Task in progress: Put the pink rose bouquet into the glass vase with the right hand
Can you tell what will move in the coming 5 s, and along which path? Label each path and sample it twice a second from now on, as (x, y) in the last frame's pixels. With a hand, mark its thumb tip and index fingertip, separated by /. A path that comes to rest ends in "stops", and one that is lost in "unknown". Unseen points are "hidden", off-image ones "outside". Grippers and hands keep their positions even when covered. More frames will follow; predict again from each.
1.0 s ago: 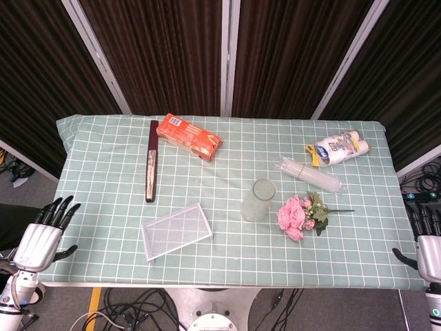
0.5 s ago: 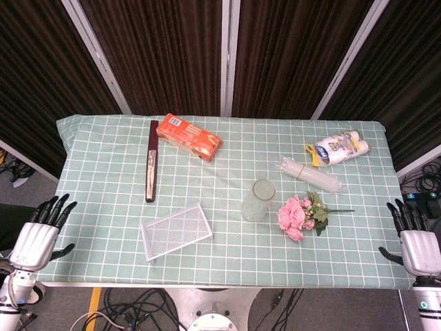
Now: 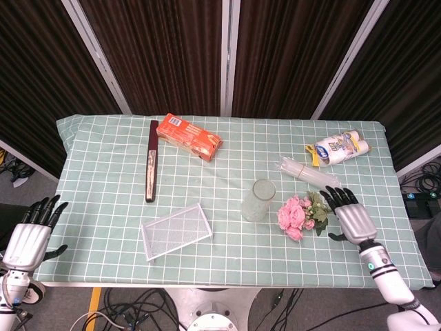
pink rose bouquet: (307, 215) (307, 215) (309, 217) (312, 208) (306, 187) (286, 175) (264, 177) (263, 178) (272, 179) (270, 183) (272, 190)
right robot hand: (329, 234)/(320, 191) (302, 230)/(291, 190) (306, 227)/(296, 197) (313, 219)/(303, 190) (316, 200)/(299, 164) (300, 191)/(277, 146) (280, 194)/(255, 147) (278, 195)/(256, 150) (284, 196)/(261, 154) (279, 201)/(262, 152) (298, 208)/(302, 144)

